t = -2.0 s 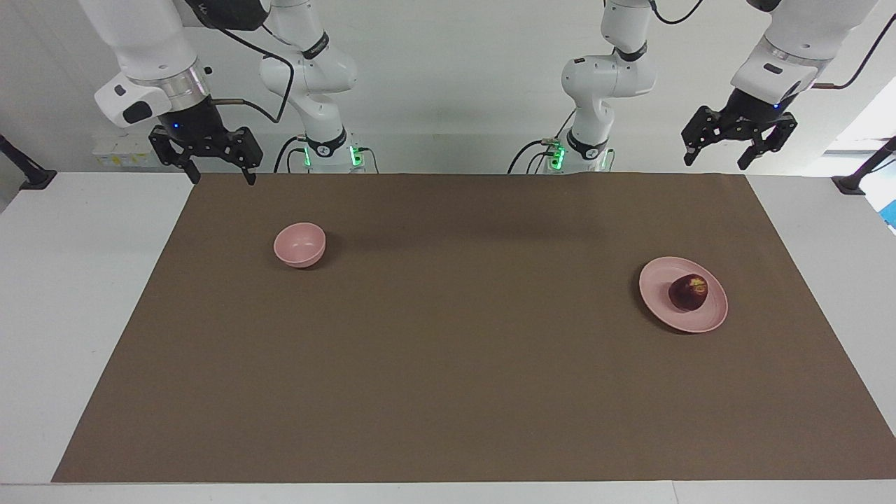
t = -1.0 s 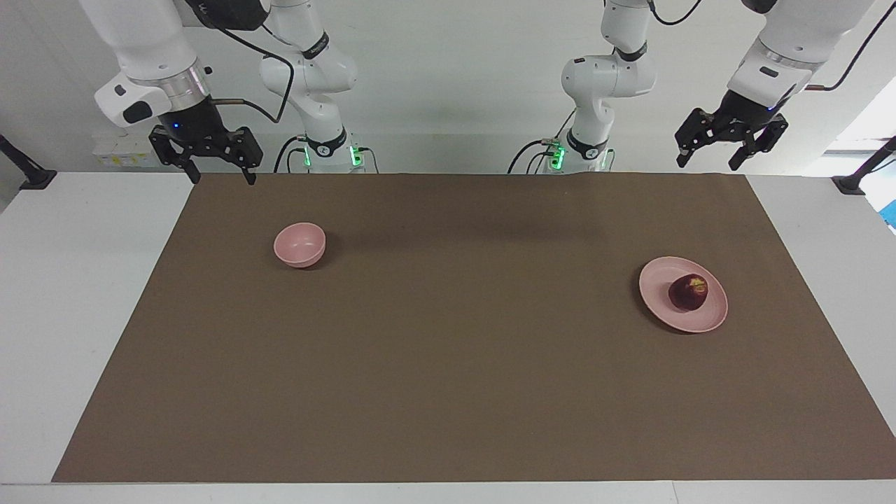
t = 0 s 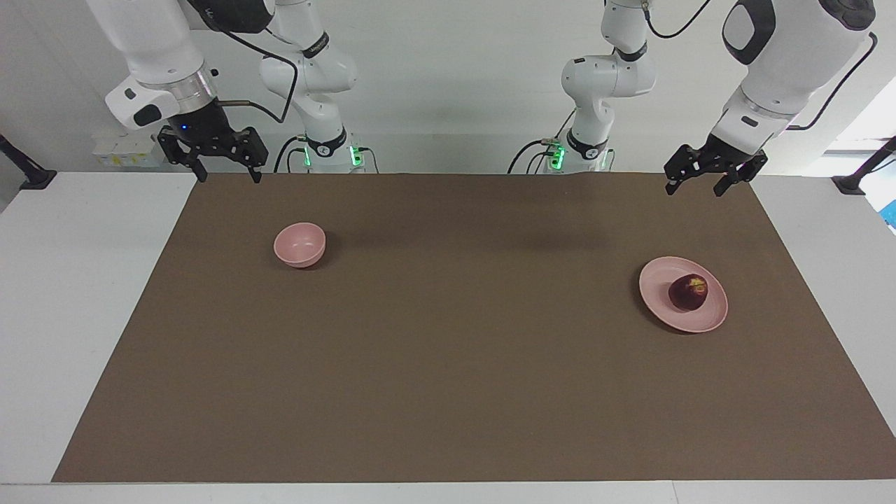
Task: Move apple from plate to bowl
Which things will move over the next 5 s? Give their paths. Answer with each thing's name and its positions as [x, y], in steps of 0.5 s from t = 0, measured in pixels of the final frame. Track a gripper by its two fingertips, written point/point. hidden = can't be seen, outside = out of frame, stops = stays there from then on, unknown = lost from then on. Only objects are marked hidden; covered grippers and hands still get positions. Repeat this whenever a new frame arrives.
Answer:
dark red apple: [689, 291] [689, 291] [689, 291] [689, 291] [686, 292] [685, 293] [684, 276] [652, 235] [610, 192] [573, 170] [551, 170]
robot's left gripper: [672, 192]/[717, 192] [691, 223]/[735, 222] [700, 278]/[740, 275] [681, 296]/[717, 292] [673, 293]/[702, 291] [673, 296]/[700, 294] [672, 276]/[700, 278] [637, 225]/[662, 235] [598, 179]/[617, 196] [560, 156]/[577, 177] [536, 163]/[554, 183]
robot's right gripper: [206, 178]/[257, 179] [229, 189]/[277, 188] [250, 193]/[294, 189] [279, 197]/[319, 190] [316, 205]/[352, 194] [357, 210]/[391, 200] [396, 211]/[429, 203] [430, 214]/[461, 205] [452, 208]/[481, 204] [488, 192]/[511, 200] [508, 181]/[528, 197]

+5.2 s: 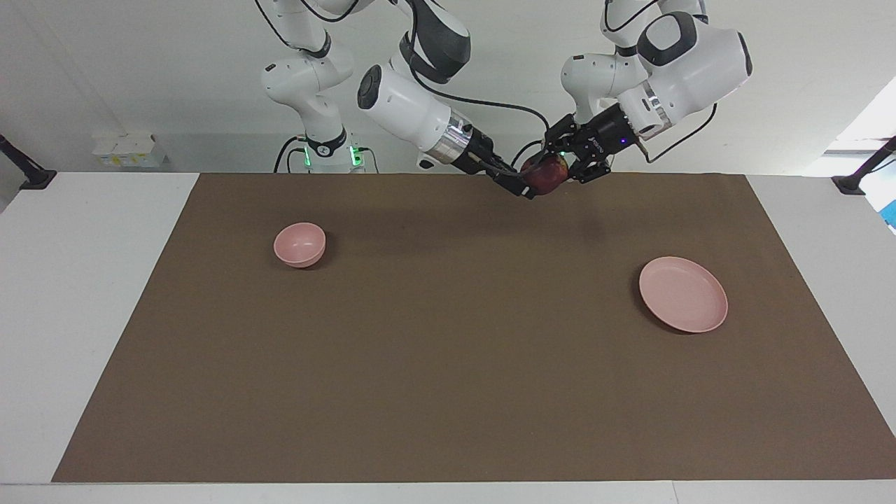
dark red apple: [545, 172] [534, 172] [528, 174] [513, 179] [467, 190] [400, 204] [338, 220] [311, 231] [297, 240] [300, 246] [301, 248]
robot's left gripper: [534, 164]/[552, 183] [522, 162]/[540, 180] [518, 161]/[536, 179] [510, 145]/[539, 165] [573, 156]/[613, 162] [655, 165]/[703, 168] [673, 188]/[724, 190] [679, 192]/[729, 194] [678, 181]/[727, 185] stops
robot's right gripper: [514, 175]/[533, 193] [520, 170]/[535, 190] [518, 169]/[532, 189] [508, 178]/[521, 195] [460, 190]/[476, 206] [381, 204]/[402, 219] [321, 218]/[346, 232] [277, 234]/[302, 245] [281, 240]/[305, 250] [259, 230]/[297, 238] [223, 217]/[270, 219]

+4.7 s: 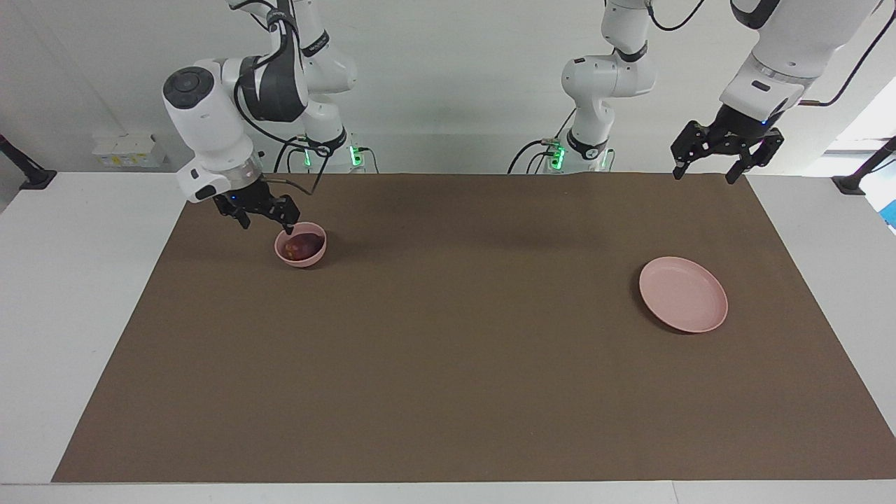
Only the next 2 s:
robot's right gripper: [248, 225]/[288, 230] [214, 207]/[263, 208] [200, 172]/[252, 174] [207, 169]/[258, 171] [207, 169]/[258, 170]

